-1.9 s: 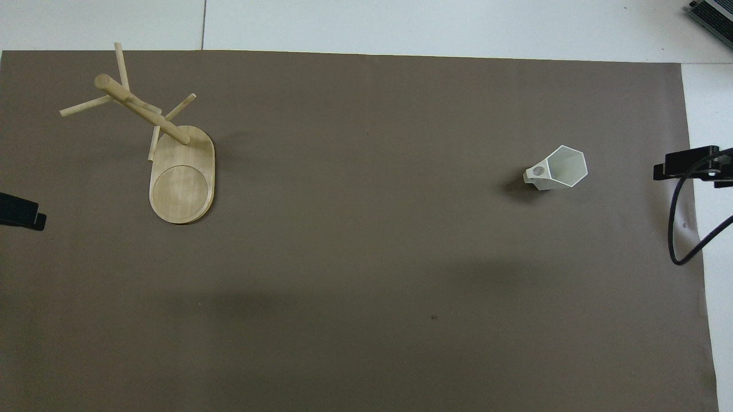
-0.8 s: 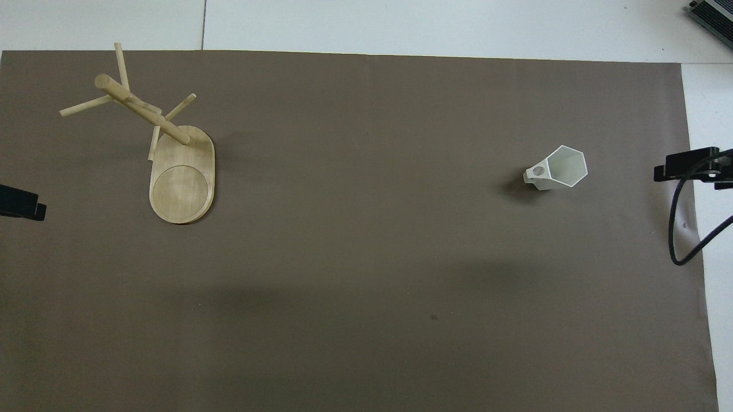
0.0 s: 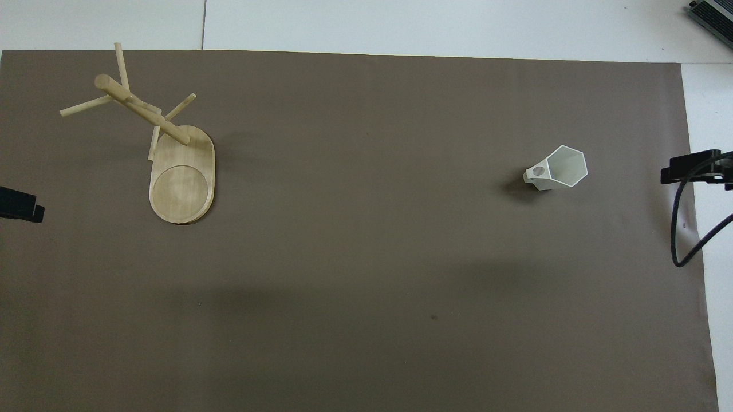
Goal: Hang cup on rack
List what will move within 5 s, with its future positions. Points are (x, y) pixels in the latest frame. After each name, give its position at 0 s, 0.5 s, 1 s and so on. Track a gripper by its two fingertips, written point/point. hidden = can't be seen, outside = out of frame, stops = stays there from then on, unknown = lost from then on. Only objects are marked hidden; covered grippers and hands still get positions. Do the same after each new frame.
robot's right gripper: (725, 183)/(665, 177) (725, 183)/(665, 177) (721, 186)/(662, 180) (718, 185)/(660, 178) (719, 177)/(661, 170) (704, 169)/(648, 163) (653, 157)/(604, 152) (613, 161)/(569, 159) (604, 169)/(561, 167) stops

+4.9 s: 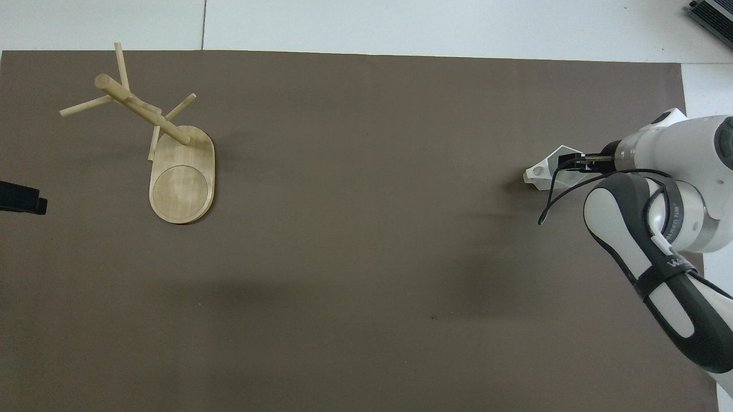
white hexagonal cup: (558, 168) (558, 168) (557, 166) (557, 165) (564, 161) (575, 157) (595, 158) (619, 167) (644, 180) (621, 185) (562, 182)
robot's right gripper: (599, 168)/(560, 166) (590, 168)/(564, 166) (578, 167)/(573, 167) (576, 167)/(574, 167) (582, 163)/(580, 163) (598, 159)/(596, 158) (620, 158)/(618, 157) (654, 167)/(651, 167) (681, 181)/(678, 180) (664, 187)/(662, 187) (594, 183)/(592, 183)

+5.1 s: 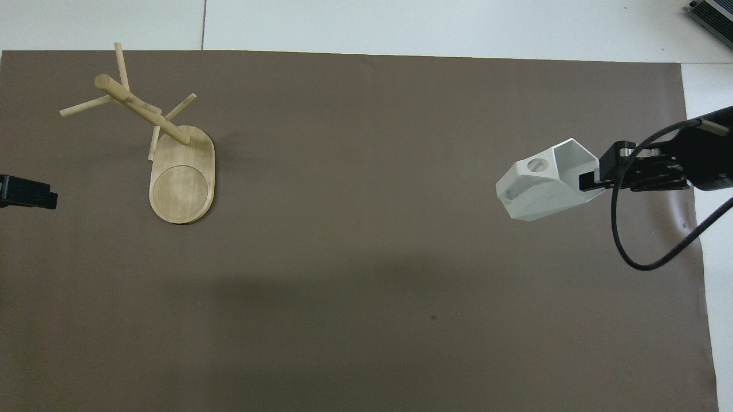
white hexagonal cup: (552, 181) (464, 179) (402, 187) (342, 188) (274, 176) (253, 169) (242, 177) stops
robot's left gripper: (47, 199)/outside (67, 193)/(4, 202) (134, 160)/(92, 206) (160, 131)/(153, 200) (164, 124)/(174, 192) (180, 131)/(194, 192) (181, 129)/(197, 193) (196, 144)/(207, 207) (199, 166)/(206, 230) (200, 162)/(210, 227) (206, 164)/(215, 229)
robot's right gripper: (581, 185)/(579, 184) (504, 182)/(502, 182) (440, 194)/(438, 193) (373, 198)/(370, 197) (315, 195)/(313, 194) (293, 193)/(291, 191) (280, 201)/(278, 199) stops

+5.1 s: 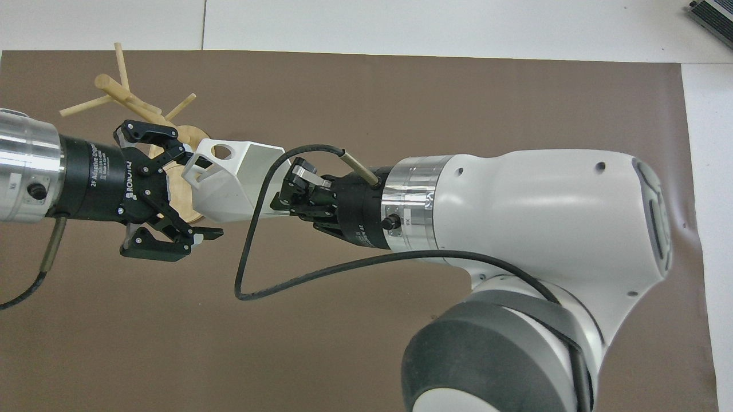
white hexagonal cup: (239, 181) (239, 181) (239, 182) (241, 182) (244, 182) (241, 182) (220, 171) (181, 140) (173, 135) (174, 134) (179, 127)
robot's left gripper: (207, 165)/(216, 230) (219, 170)/(227, 235) (221, 172)/(229, 224) (222, 173)/(229, 224) (224, 174)/(232, 225) (221, 175)/(229, 224) (198, 168)/(210, 213) (160, 149)/(181, 187) (150, 150)/(174, 181) (151, 152)/(176, 179) (157, 149)/(185, 168)
robot's right gripper: (279, 204)/(277, 202) (279, 203)/(277, 202) (280, 204)/(278, 202) (281, 204)/(277, 202) (302, 220)/(262, 186) (309, 224)/(260, 183) (315, 217)/(263, 182) (337, 197)/(284, 173) (373, 175)/(319, 162) (438, 138)/(388, 134) (494, 114)/(446, 114)

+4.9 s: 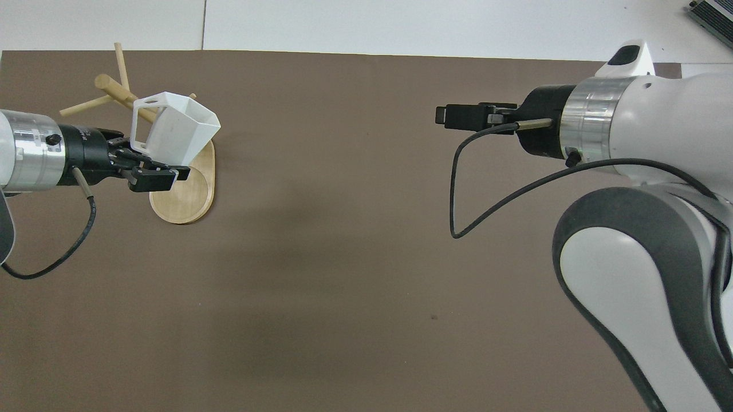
white hexagonal cup: (179, 128) (182, 120) (181, 116) (182, 112) (180, 109) (174, 109) (168, 107) (165, 106) (166, 108) (163, 108) (165, 114)
robot's left gripper: (156, 150)/(183, 170) (161, 144)/(189, 160) (159, 140)/(189, 154) (161, 136)/(193, 149) (158, 133)/(191, 145) (151, 133)/(184, 144) (147, 131)/(181, 140) (145, 132)/(179, 140) (145, 133)/(179, 141) (142, 133)/(176, 140) (137, 133)/(179, 143)
robot's right gripper: (487, 117)/(440, 115) (540, 104)/(493, 116) (591, 115)/(547, 131) (658, 134)/(611, 151) (691, 162)/(639, 172) (712, 183)/(657, 185) (725, 199)/(667, 195) outside/(684, 196) outside/(682, 185) outside/(681, 177) outside/(679, 177)

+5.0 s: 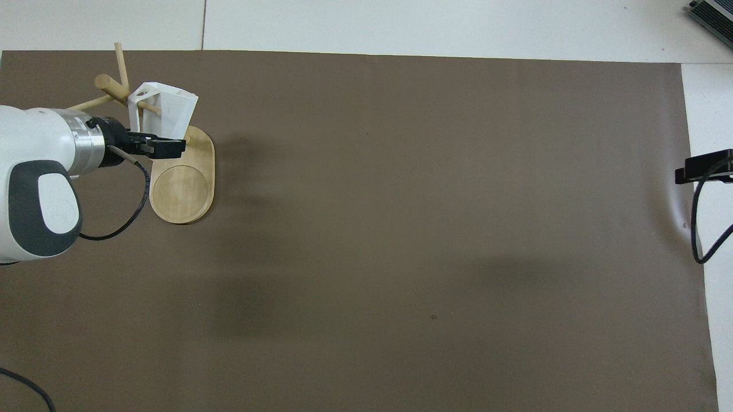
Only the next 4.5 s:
robot's left gripper: (137, 133)/(180, 143) (140, 146)/(182, 161) (115, 162)/(156, 191) (119, 162)/(138, 212) (112, 173)/(96, 228) (103, 170)/(61, 213) (78, 173)/(24, 197) (62, 187)/outside (71, 181)/(2, 179) (68, 186)/outside

